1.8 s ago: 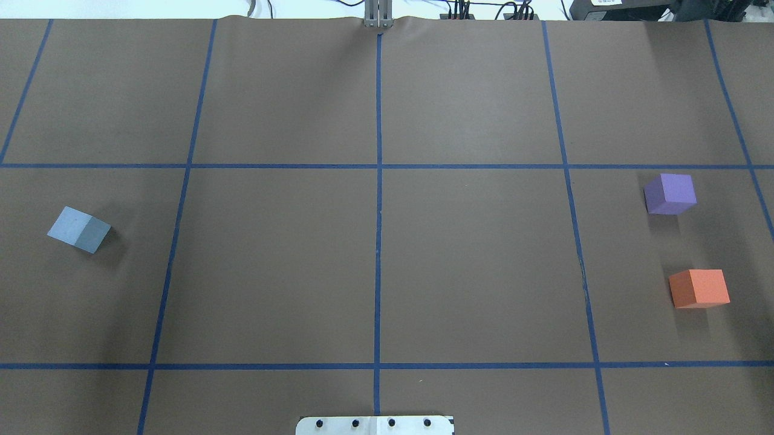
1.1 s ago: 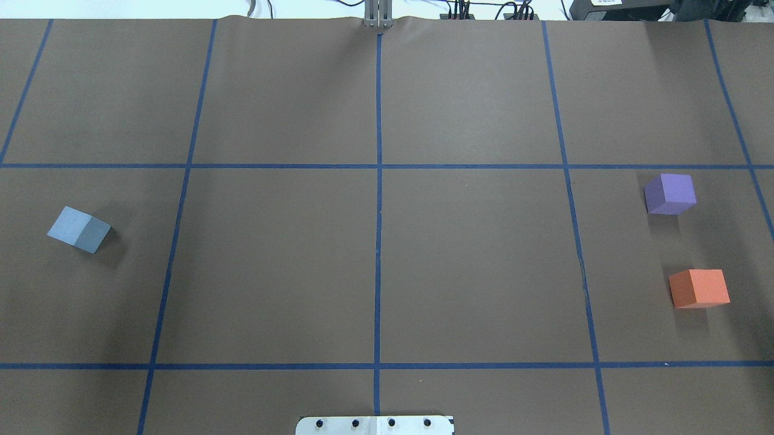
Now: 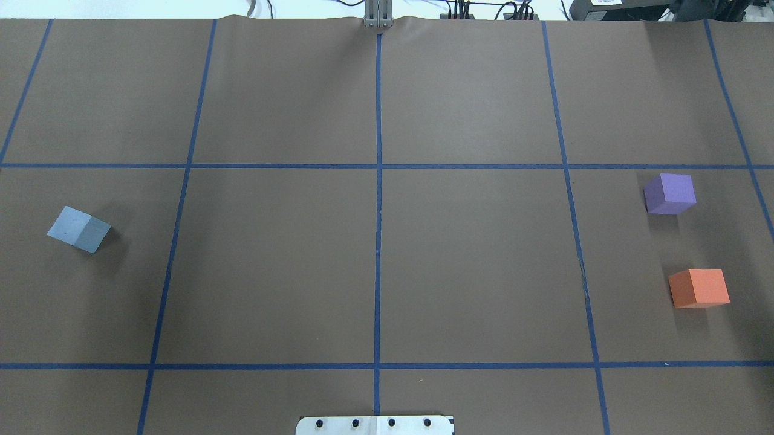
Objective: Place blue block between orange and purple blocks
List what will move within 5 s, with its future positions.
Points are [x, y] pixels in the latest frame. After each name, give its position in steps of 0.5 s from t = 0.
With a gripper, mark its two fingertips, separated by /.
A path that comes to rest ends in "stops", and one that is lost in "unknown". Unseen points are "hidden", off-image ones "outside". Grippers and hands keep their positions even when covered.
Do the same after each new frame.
light blue block: [80, 230] [80, 230] [80, 230] [92, 229] [170, 205] [283, 206] [372, 217] [374, 222] stops
robot's left gripper: outside [31, 196]/[70, 207] [64, 218]/[104, 230] [84, 223]/[110, 231] [146, 196]/[170, 200] [290, 196]/[316, 196] [364, 214]/[389, 213] [359, 222]/[403, 222] [344, 166]/[391, 172] [258, 86]/[303, 100] [116, 47]/[155, 66]
robot's right gripper: outside outside outside outside outside outside outside outside outside [690, 142]/[724, 136] [514, 150]/[559, 149]

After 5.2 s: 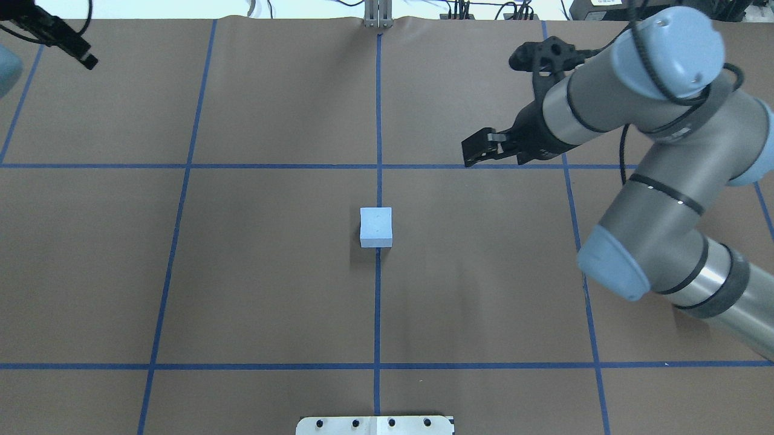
light blue block: [376, 227] [376, 227] [376, 227] [376, 227] [379, 226] [410, 213] [497, 189] [608, 196] [690, 211] [701, 221] [690, 232]
robot's left gripper: [55, 48]/[93, 69] outside outside outside outside outside outside outside outside stops
robot's right gripper: [468, 162]/[516, 160] [396, 209]/[446, 204] [355, 222]/[402, 217] [356, 228]/[401, 223] [357, 227]/[392, 223] [384, 214]/[412, 212] [472, 173]/[503, 170] [582, 177]/[612, 171] [669, 212]/[697, 209] [678, 217]/[704, 218] [670, 227]/[697, 227]

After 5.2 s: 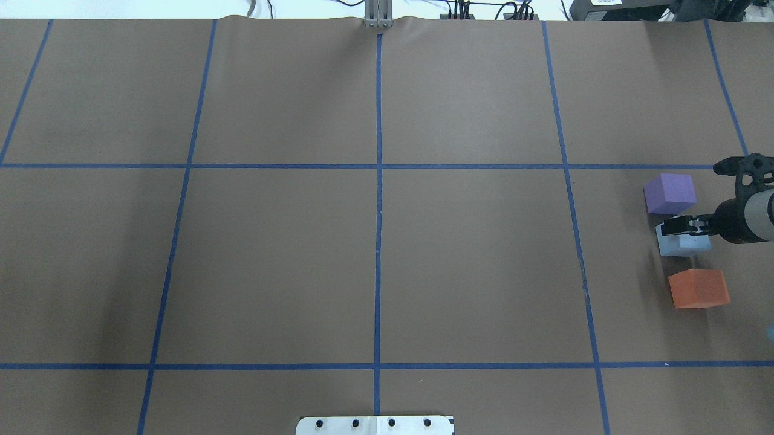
robot's right gripper: [665, 230]/[698, 230] [670, 225]/[713, 223] [768, 198]/outside outside outside stops

